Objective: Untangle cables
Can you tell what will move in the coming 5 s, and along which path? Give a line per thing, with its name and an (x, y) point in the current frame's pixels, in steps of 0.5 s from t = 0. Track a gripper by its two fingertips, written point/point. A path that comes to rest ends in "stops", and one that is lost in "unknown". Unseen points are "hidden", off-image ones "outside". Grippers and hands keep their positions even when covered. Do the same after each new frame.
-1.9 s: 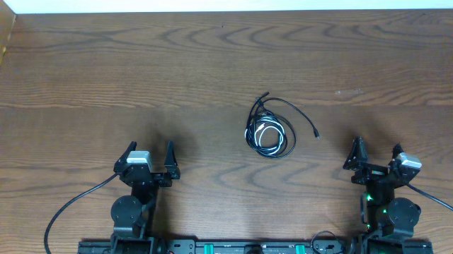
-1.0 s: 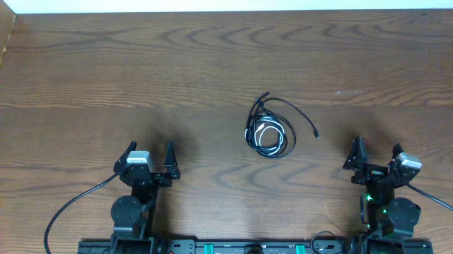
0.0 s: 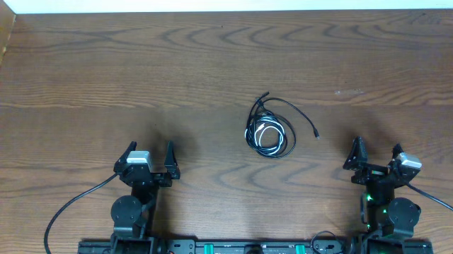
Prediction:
left gripper: (134, 142)/(171, 141) (134, 142)/(171, 141) (134, 142)/(171, 141) (134, 142)/(171, 141) (140, 141)/(172, 141) (157, 139)/(176, 142) (174, 136)/(180, 142) (194, 131)/(193, 137) (206, 122)/(206, 126) (223, 119)/(222, 133) (240, 115)/(240, 138)

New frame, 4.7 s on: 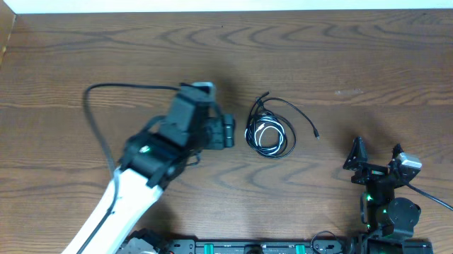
black cable: (273, 127) (273, 127) (273, 127) (273, 127) (273, 127) (273, 127) (273, 126) (269, 127) (273, 124) (270, 122) (267, 118)
white cable: (267, 135) (267, 135) (267, 135) (267, 135) (267, 135) (267, 134) (267, 134) (263, 135) (271, 131) (268, 128) (264, 125)
left gripper: (232, 119)/(232, 140) (245, 112)/(245, 137) (258, 106)/(258, 135) (259, 107)/(259, 134) (259, 108)/(259, 133) (260, 110)/(259, 131) (260, 115)/(260, 126) (256, 117)/(256, 124) (258, 115)/(258, 122) (256, 114)/(257, 120) (256, 111)/(259, 117)
right gripper: (359, 137)/(398, 144) (359, 137)/(398, 144) (359, 137)/(398, 144) (359, 137)/(398, 144) (359, 137)/(398, 144) (359, 137)/(398, 144) (359, 137)/(398, 144) (359, 137)/(398, 144) (358, 137)/(396, 144) (340, 146)/(364, 148) (317, 157)/(324, 153)

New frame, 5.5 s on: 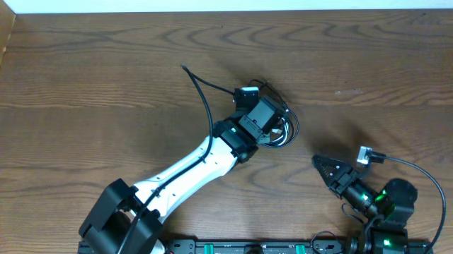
black cable: (276, 117) (278, 121) (279, 125) (279, 128) (277, 129) (272, 125) (263, 113) (261, 108) (267, 113) (264, 111) (254, 102)
white cable: (273, 128) (275, 134) (278, 139) (278, 143) (278, 145) (275, 141) (269, 129) (268, 124) (274, 129) (272, 128) (265, 120)
left gripper: (273, 114)/(276, 119) (277, 119)/(280, 124) (280, 124)/(283, 129) (282, 127)/(285, 132) (282, 127)/(285, 132) (278, 123)/(281, 128) (267, 112)/(270, 117) (262, 108)/(265, 112) (267, 112)/(270, 117) (268, 113)/(271, 118) (260, 108)/(263, 112)
right gripper: (313, 158)/(317, 156) (305, 154)/(310, 153) (298, 149)/(303, 149) (291, 148)/(297, 148) (289, 152)/(294, 152) (289, 152)/(293, 152) (286, 144)/(290, 143) (282, 141)/(286, 140) (278, 146)/(282, 144) (279, 146)/(283, 145) (280, 143)/(283, 141)

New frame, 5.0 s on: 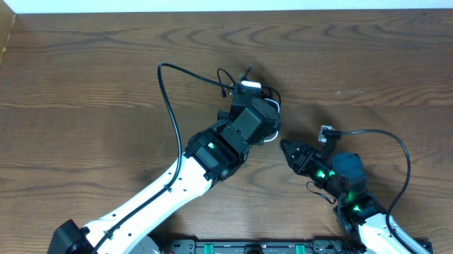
black cable: (254, 102) (256, 104) (258, 106) (258, 106) (256, 106) (248, 102) (255, 111) (259, 117) (252, 119) (245, 121) (244, 126)
white cable: (265, 120) (268, 123) (270, 125) (271, 125) (271, 124) (265, 120) (271, 127) (276, 132) (271, 136) (263, 141) (262, 146)
left gripper: (260, 108)/(263, 112) (261, 109)/(264, 113) (262, 110)/(266, 114) (262, 109)/(265, 114) (261, 109)/(265, 113) (255, 106)/(260, 110) (260, 113)/(264, 117) (263, 118)/(266, 122) (260, 120)/(264, 124) (256, 123)/(260, 127) (255, 127)/(259, 131)
right gripper: (280, 143)/(283, 140) (280, 149)/(283, 147) (279, 156)/(282, 154) (283, 162)/(286, 160) (271, 154)/(278, 152) (268, 157)/(272, 155) (274, 154)/(278, 151) (280, 157)/(283, 155) (276, 160)/(279, 157) (267, 164)/(269, 161) (262, 172)/(263, 168)

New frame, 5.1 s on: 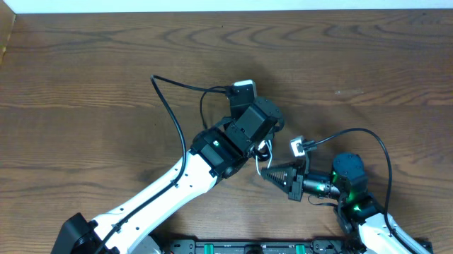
black cable: (244, 127) (251, 123) (248, 131) (244, 139) (243, 145) (246, 151) (249, 161) (251, 166) (252, 173) (253, 178) (257, 179)
white cable: (261, 147) (270, 137) (266, 143) (263, 148) (260, 152) (261, 160) (264, 163) (271, 155) (275, 155) (276, 159) (278, 160)
left gripper: (255, 128)/(258, 132) (260, 123)/(264, 126) (256, 129)/(259, 132) (251, 135)/(255, 138) (248, 139)/(252, 142) (248, 141)/(252, 145) (249, 147)/(252, 151) (251, 150)/(255, 154) (252, 145)/(261, 150) (254, 146)/(268, 155) (263, 158)/(276, 171)
right gripper: (260, 174)/(262, 170) (266, 187)/(268, 184) (265, 177)/(268, 174) (264, 167)/(269, 164) (264, 162)/(269, 158) (262, 164)/(267, 161) (268, 156)/(272, 154) (282, 146)/(286, 143) (287, 148)/(291, 145) (289, 154)/(292, 151) (296, 160)/(300, 156)

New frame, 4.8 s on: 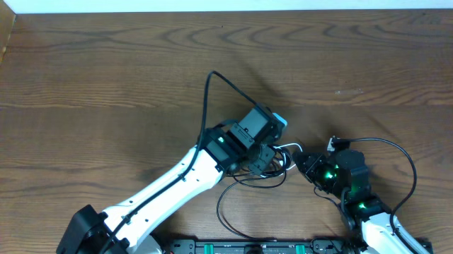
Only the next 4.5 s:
black cable: (256, 179) (260, 179) (264, 179) (266, 179) (266, 178) (265, 175) (265, 171) (265, 170) (265, 166) (259, 165)
white cable: (277, 159) (279, 160) (280, 160) (282, 159) (281, 159) (279, 157) (277, 155) (277, 153) (275, 149) (280, 147)
left gripper: (258, 157)/(272, 168) (272, 160)/(283, 176) (284, 162)/(292, 182) (282, 164)/(290, 182) (285, 165)/(291, 180) (285, 164)/(291, 176) (286, 164)/(290, 172) (288, 163)/(292, 170) (288, 160)/(291, 167) (274, 150)/(278, 156)
right gripper: (292, 156)/(296, 153) (303, 165)/(306, 161) (311, 173)/(315, 169) (311, 167)/(314, 164) (311, 168)/(314, 164) (311, 169)/(314, 166) (311, 171)/(314, 168) (315, 173)/(318, 169) (315, 173)/(318, 169) (307, 171)/(311, 166)

